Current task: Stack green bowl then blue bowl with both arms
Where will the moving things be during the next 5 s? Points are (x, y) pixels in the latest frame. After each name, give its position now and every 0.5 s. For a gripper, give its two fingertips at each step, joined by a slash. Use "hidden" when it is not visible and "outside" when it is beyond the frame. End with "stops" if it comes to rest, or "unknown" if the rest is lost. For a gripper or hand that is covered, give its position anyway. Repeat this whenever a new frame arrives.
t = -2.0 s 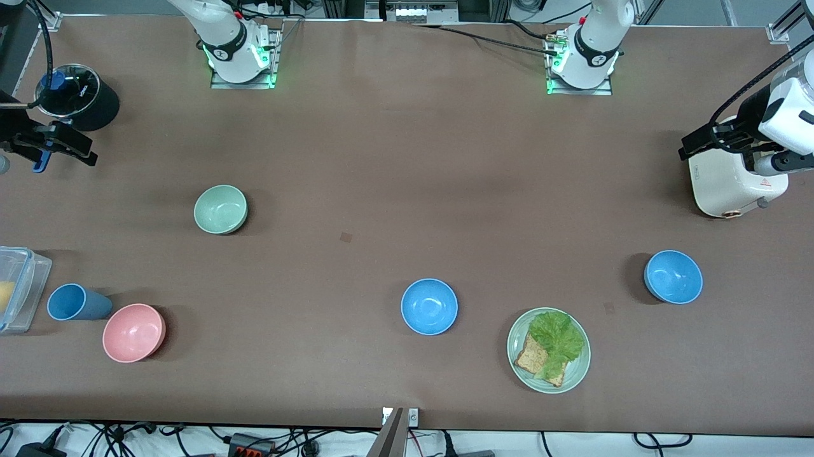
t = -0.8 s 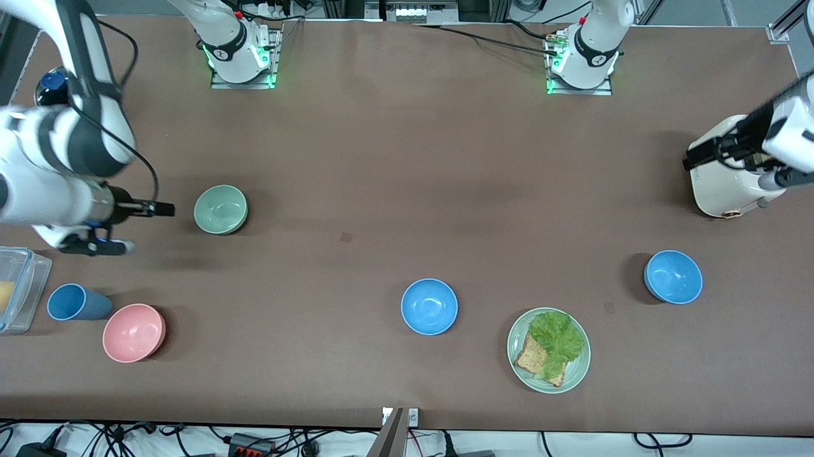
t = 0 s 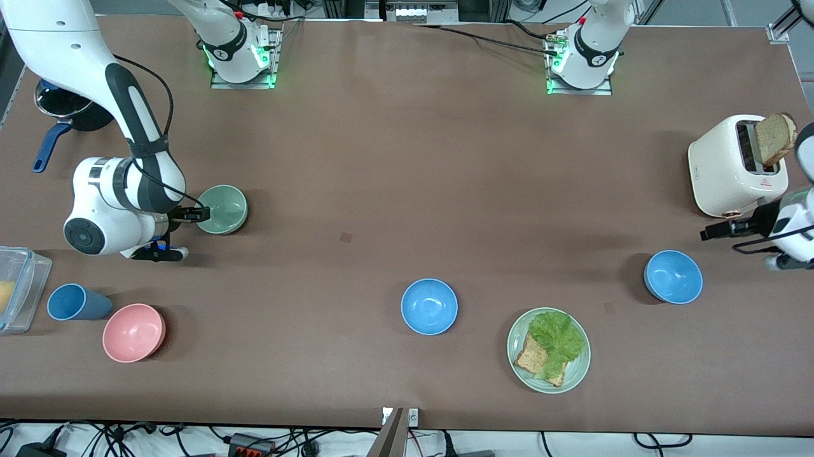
green bowl: (220, 209) (223, 209) (292, 208) (378, 189) (401, 182) (403, 180) (403, 180) (403, 180) (403, 180) (403, 180) hidden
blue bowl: (673, 277) (673, 277) (673, 277) (673, 277) (673, 277) (668, 270) (664, 261) (634, 235) (557, 216) (465, 204) (408, 180)
robot's left gripper: (703, 237)/(739, 233) (684, 258)/(718, 257) (687, 265)/(719, 264) (685, 268)/(705, 269) (686, 269)/(699, 270) (690, 272)/(691, 272) (688, 266)/(689, 266) (663, 236)/(665, 236) (589, 206)/(591, 205) (491, 190)/(493, 189) (426, 166)/(427, 165)
robot's right gripper: (180, 209)/(205, 210) (200, 208)/(202, 208) (266, 208)/(268, 208) (355, 187)/(356, 187) (377, 178)/(379, 178) (376, 176)/(386, 178) (332, 191)/(369, 195) (250, 212)/(293, 218) (141, 228)/(184, 236) (41, 217)/(89, 221) (16, 195)/(68, 198)

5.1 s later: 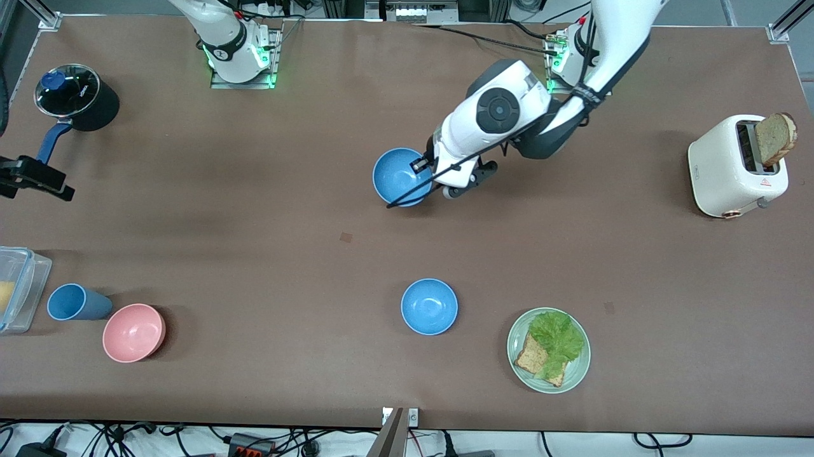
robot's left gripper: (423, 164)/(425, 163) (425, 160)/(427, 159) (423, 159)/(424, 159) (421, 166)/(427, 163) (429, 168)/(437, 163) (491, 189)/(503, 183) (563, 204)/(588, 198) (649, 198)/(693, 195) (699, 172)/(747, 167) (682, 169)/(732, 164) (672, 163)/(723, 159)
robot's right gripper: (18, 193)/(70, 195) (22, 183)/(76, 186) (36, 168)/(88, 170) (46, 158)/(96, 160) (44, 160)/(94, 162) (48, 160)/(98, 162) stops

